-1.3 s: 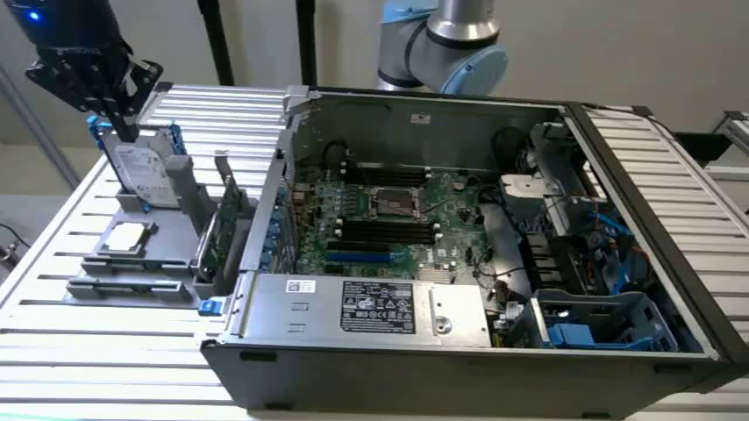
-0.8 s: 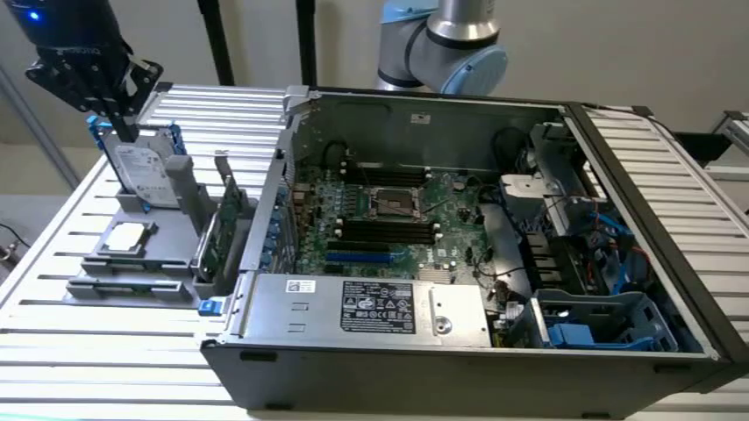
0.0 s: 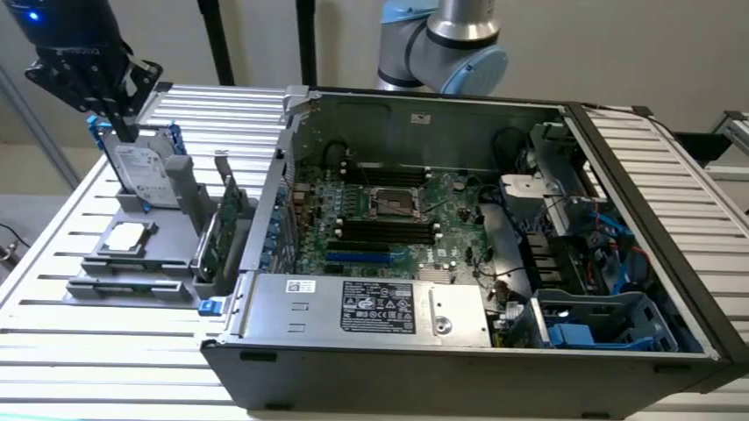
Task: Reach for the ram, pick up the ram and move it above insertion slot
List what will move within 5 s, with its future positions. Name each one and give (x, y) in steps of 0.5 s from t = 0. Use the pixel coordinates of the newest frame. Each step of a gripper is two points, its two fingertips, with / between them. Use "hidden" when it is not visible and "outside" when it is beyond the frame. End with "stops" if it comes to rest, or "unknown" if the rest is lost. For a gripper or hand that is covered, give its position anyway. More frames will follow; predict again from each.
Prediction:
gripper: (133, 138)/(133, 138) (128, 148)/(127, 148) (120, 162)/(120, 162) (112, 178)/(112, 178) (105, 194)/(104, 194) (103, 196)/(102, 196) stops

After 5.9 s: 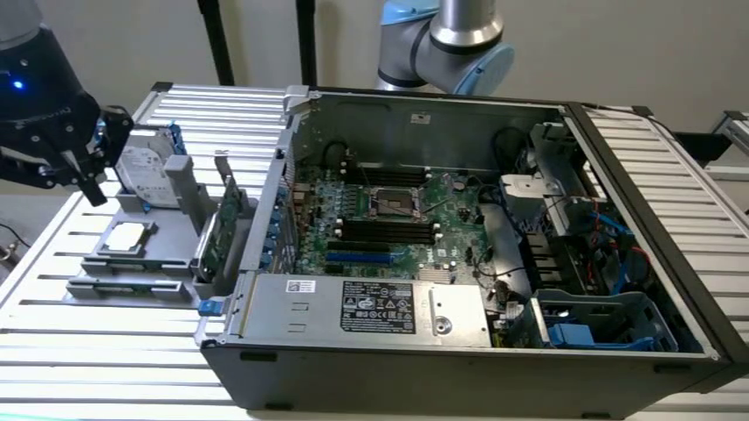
gripper: (101, 201)/(100, 201) (100, 201)/(99, 201) (99, 201)/(99, 202) (99, 202)/(98, 202) (98, 202)/(98, 202) (98, 203)/(97, 203) (98, 203)/(97, 203) (98, 203)/(97, 204) (98, 204)/(97, 204) (96, 203)/(93, 206) (99, 201)/(87, 214)

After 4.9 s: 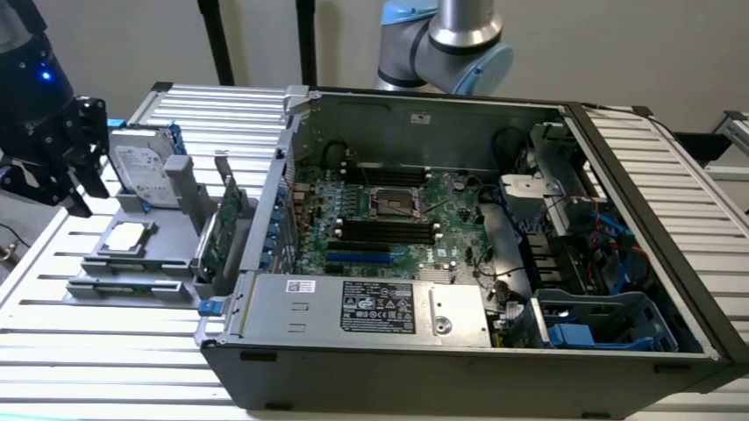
gripper: (99, 200)/(87, 213) (102, 203)/(87, 221) (105, 210)/(90, 228) (106, 219)/(91, 238) (107, 228)/(93, 247) (110, 234)/(96, 253) (113, 240)/(100, 259) (116, 245)/(104, 263) (119, 249)/(107, 268) (121, 254)/(110, 273) (124, 260)/(113, 278)

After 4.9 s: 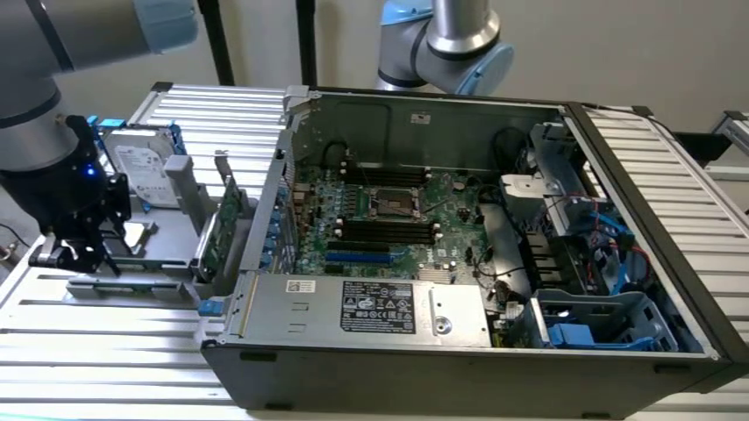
gripper: (124, 258)/(112, 277) (126, 264)/(115, 282) (128, 269)/(118, 287) (130, 273)/(121, 292) (132, 277)/(123, 296) (133, 280)/(125, 298) (135, 281)/(126, 300) (136, 282)/(128, 300) (133, 289)/(132, 293) stops

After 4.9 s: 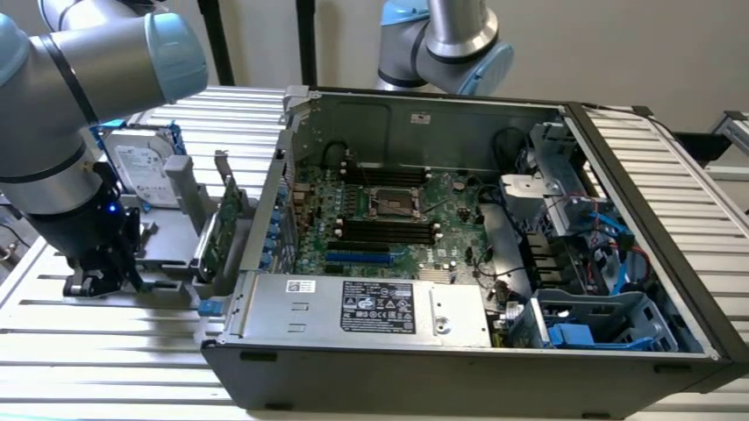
green RAM stick: (125, 289) (125, 289) (125, 288) (124, 287) (122, 282) (118, 273) (114, 262) (113, 251) (112, 239) (112, 227) (115, 213)
gripper: (134, 290)/(133, 292) (134, 290)/(133, 292) (134, 290)/(133, 292) (133, 289)/(132, 291) (130, 284)/(129, 287) (124, 276)/(123, 279) (118, 266)/(117, 268) (115, 254)/(114, 256) (117, 241)/(116, 244) (121, 228)/(120, 230) (127, 213)/(125, 216)

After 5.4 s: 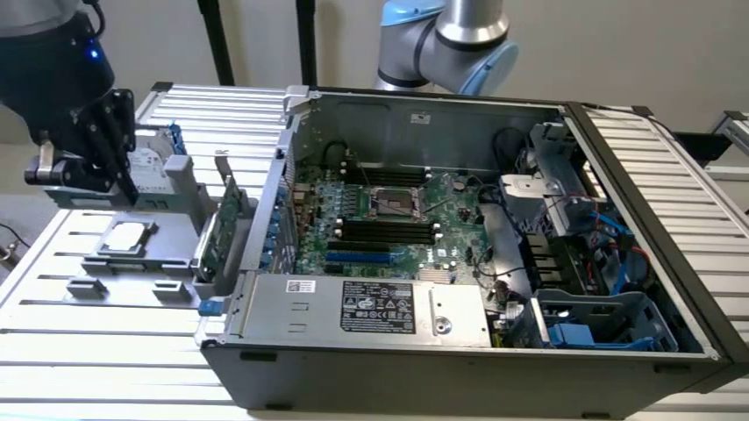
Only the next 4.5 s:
green RAM stick: (118, 200) (126, 185) (141, 175) (164, 173) (188, 170) (212, 169) (237, 169) (261, 168) (287, 167) (309, 166)
gripper: (132, 201)/(131, 203) (140, 184)/(139, 186) (157, 171)/(156, 174) (182, 168)/(181, 171) (207, 168)/(206, 170) (232, 167)/(231, 170) (257, 167)/(256, 170) (281, 167)/(280, 170) (305, 166)/(305, 169) (328, 164)/(328, 167)

